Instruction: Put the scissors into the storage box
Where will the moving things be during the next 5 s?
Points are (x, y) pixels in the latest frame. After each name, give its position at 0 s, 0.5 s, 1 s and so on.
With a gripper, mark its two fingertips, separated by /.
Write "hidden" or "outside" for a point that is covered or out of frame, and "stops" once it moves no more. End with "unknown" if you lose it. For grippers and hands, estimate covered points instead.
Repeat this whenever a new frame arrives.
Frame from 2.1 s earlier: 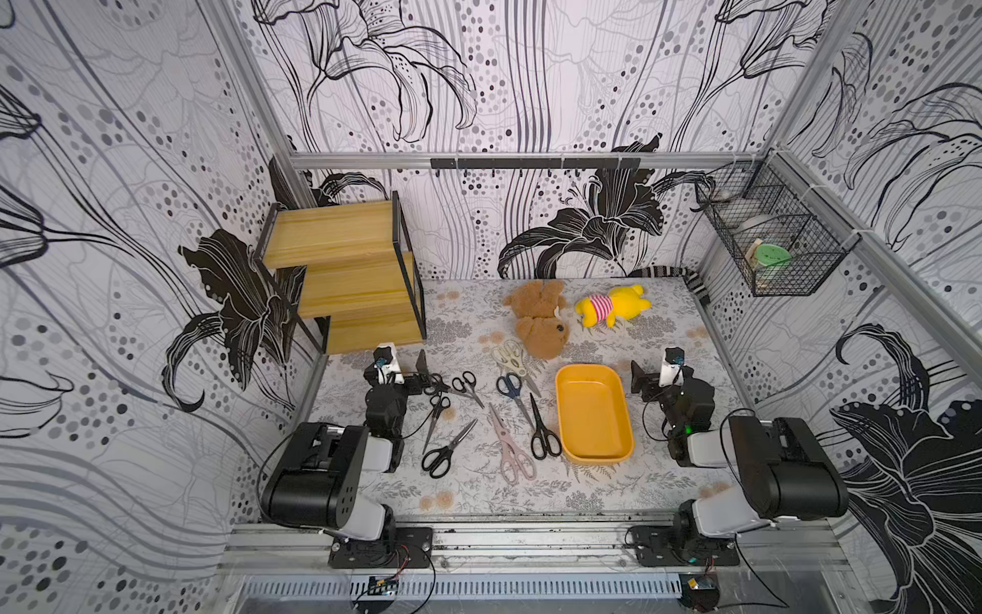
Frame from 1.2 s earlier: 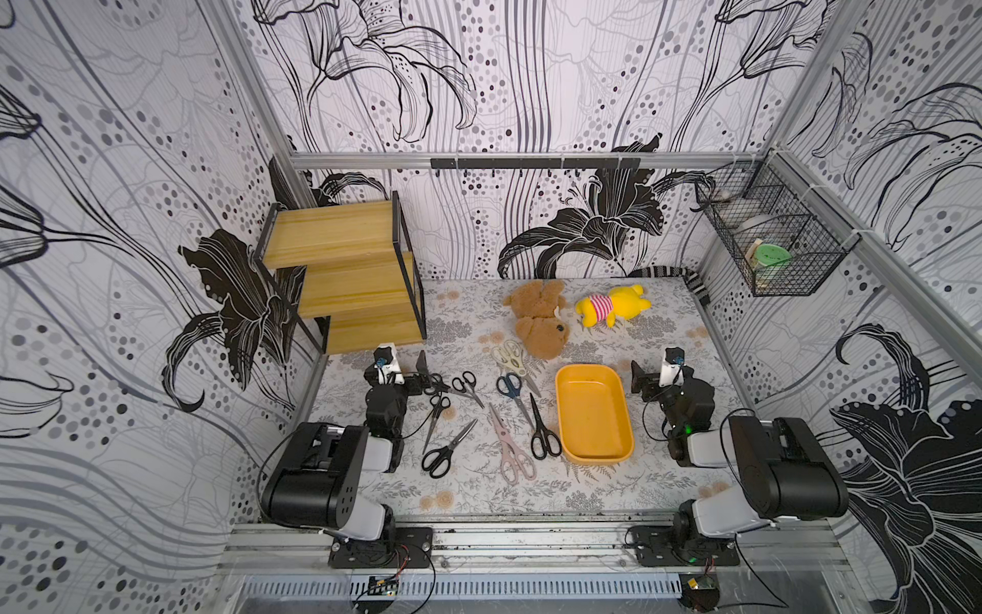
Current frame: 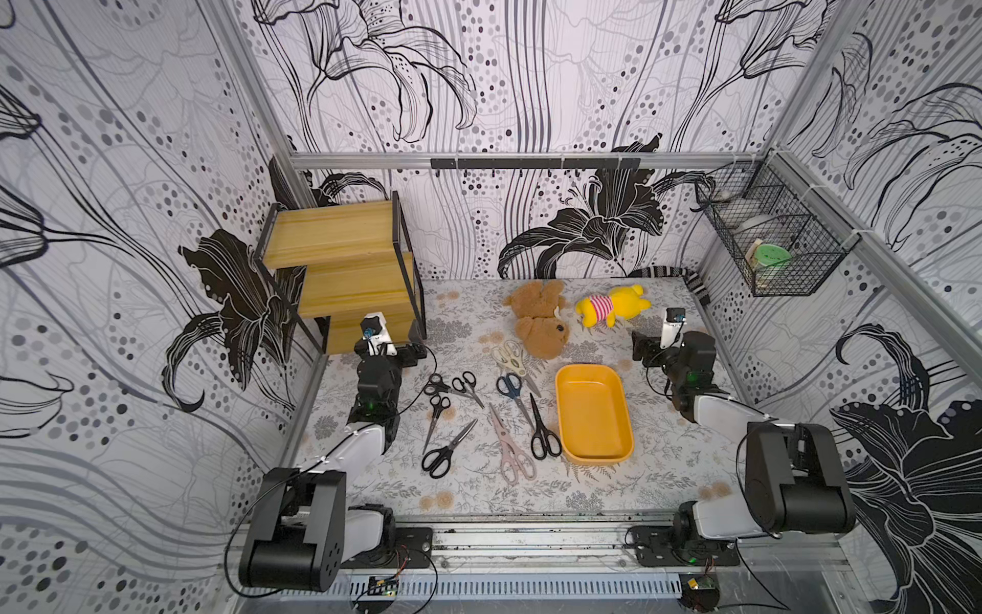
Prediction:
blue-handled scissors: (516, 396) (516, 396) (516, 396) (516, 396) (516, 396) (516, 396) (516, 396) (516, 396) (517, 381) (562, 388) (598, 408)
robot's left gripper: (376, 329)/(415, 322) (396, 333)/(428, 318) (405, 369)/(434, 348) (406, 378)/(435, 357) (405, 375)/(434, 354) (405, 374)/(433, 353) (404, 374)/(432, 353) (403, 374)/(432, 352) (403, 373)/(431, 352) (411, 373)/(439, 352) (426, 369)/(454, 351)
robot's right gripper: (632, 334)/(664, 332) (571, 344)/(600, 338) (494, 379)/(513, 370) (486, 382)/(497, 378) (490, 387)/(499, 384) (493, 390)/(501, 387) (494, 388)/(499, 387) (495, 387)/(497, 387) (485, 364)/(487, 363) (531, 351)/(533, 350) (582, 388)/(584, 387)

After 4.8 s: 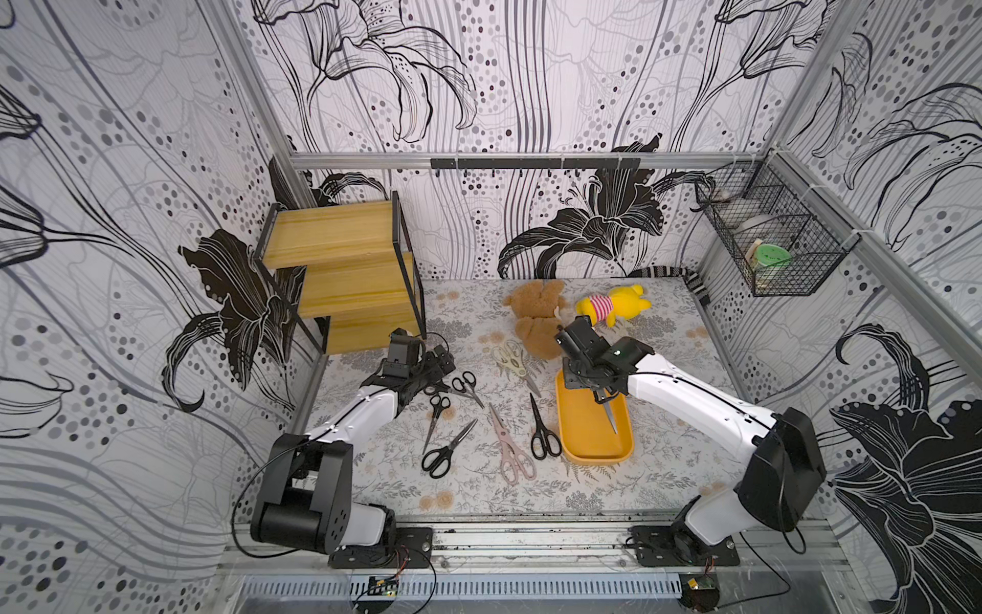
blue-handled scissors: (601, 402) (594, 414) (591, 419) stops
large black scissors: (543, 430) (543, 430) (543, 430) (543, 430) (543, 430) (543, 430) (543, 430) (542, 429) (541, 428) (537, 423) (537, 395)
robot's right gripper: (578, 373)/(580, 372) (574, 389)/(577, 389) (568, 401)/(570, 401) (563, 398)/(572, 397) (522, 417)/(531, 413) (517, 445)/(526, 442) (525, 450)/(533, 447) (529, 447)/(537, 445) (529, 446)/(534, 445) (529, 445)/(531, 444) (513, 408)/(515, 408)

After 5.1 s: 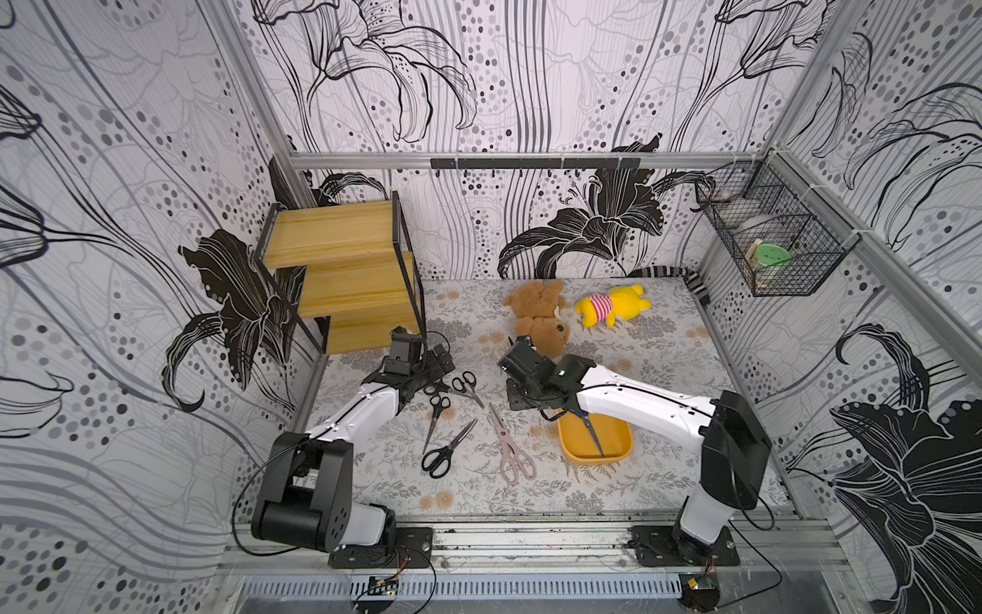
large black scissors: (537, 385) (589, 399) (595, 421) stops
robot's right gripper: (519, 394)/(521, 394) (572, 411)/(574, 411) (587, 439)/(589, 439) (580, 439)/(588, 439) (566, 412)/(576, 411) (523, 375)/(534, 373) (491, 362)/(501, 359) (483, 359)/(491, 355) (492, 358)/(500, 355) stops

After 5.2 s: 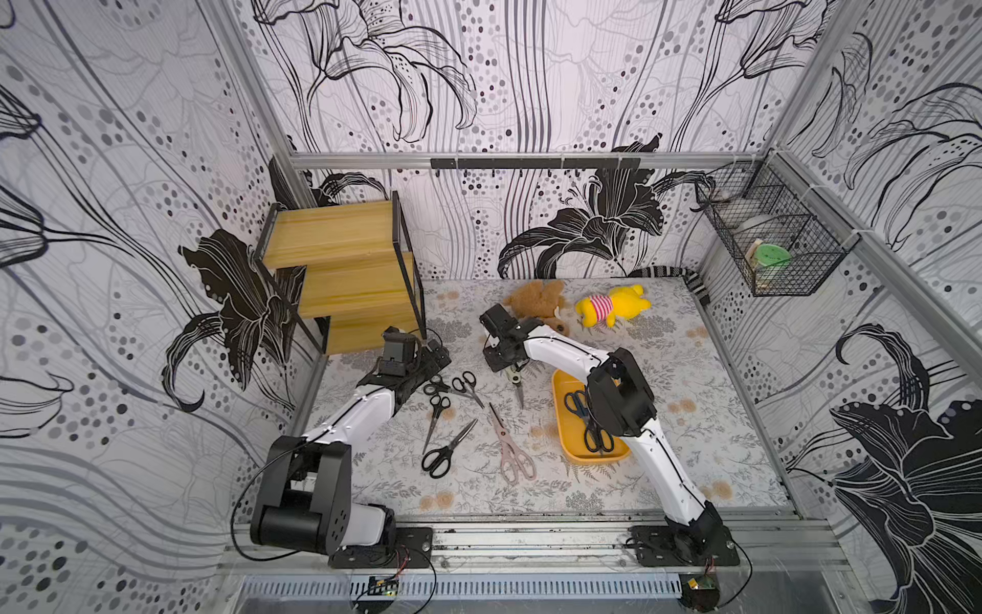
cream-handled scissors: (516, 375) (512, 365) (525, 358) (555, 377) (565, 396) (576, 415) stops
robot's right gripper: (498, 359)/(499, 359) (493, 352)/(495, 352) (504, 325)/(505, 325) (554, 368)/(555, 368) (569, 383)/(570, 383) (565, 395)/(567, 394) (560, 400)/(570, 398) (551, 392)/(564, 389) (518, 427)/(529, 420) (526, 461)/(536, 453) (528, 464)/(536, 457)

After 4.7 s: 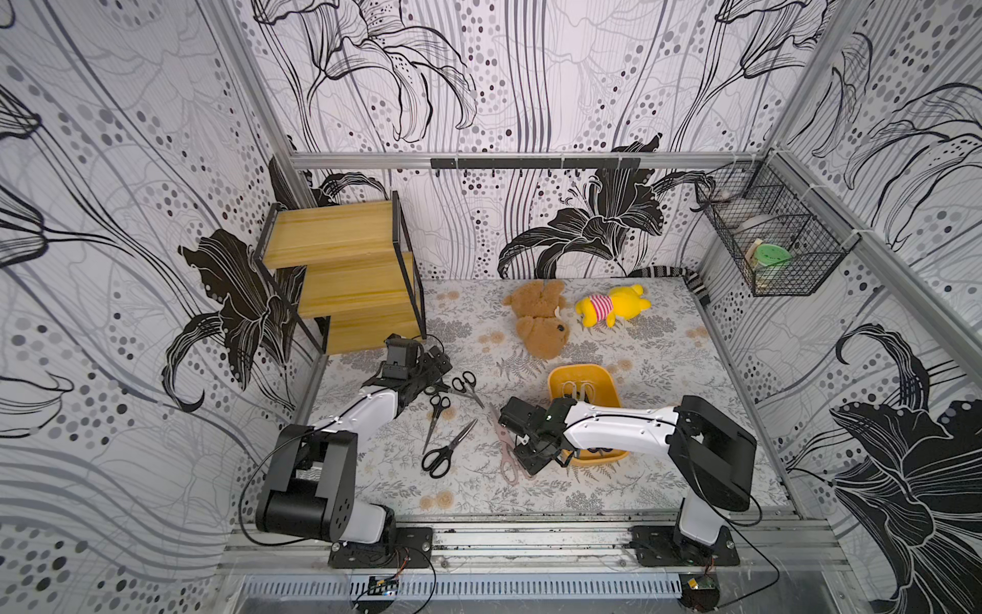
pink scissors: (511, 447) (511, 447) (514, 442) (529, 406) (552, 379) (575, 393) (582, 412) (582, 420) stops
robot's right gripper: (527, 464)/(536, 456) (529, 463)/(536, 457) (531, 459)/(533, 457) (533, 446)/(535, 445) (563, 392)/(565, 391) (592, 416)/(594, 415) (593, 436)/(595, 436) (590, 442)/(599, 440) (557, 394)/(570, 391) (491, 372)/(502, 368) (461, 373)/(472, 367)

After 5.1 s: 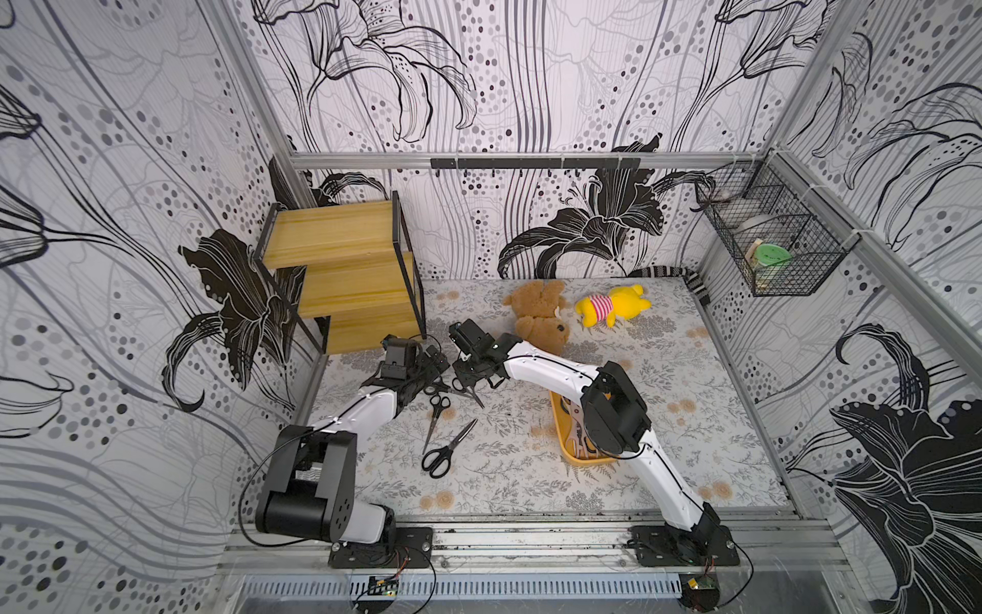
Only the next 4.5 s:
small black-handled scissors: (466, 387) (466, 387) (467, 387) (468, 387) (471, 386) (484, 389) (516, 384) (570, 399) (573, 413) (573, 414)
robot's right gripper: (461, 372)/(472, 367) (466, 374)/(475, 370) (472, 374)/(480, 370) (475, 372)/(480, 370) (479, 371)/(480, 370) (491, 375)/(492, 374) (523, 367)/(525, 366) (582, 388)/(583, 387) (586, 402)/(587, 402) (579, 393)/(595, 389)

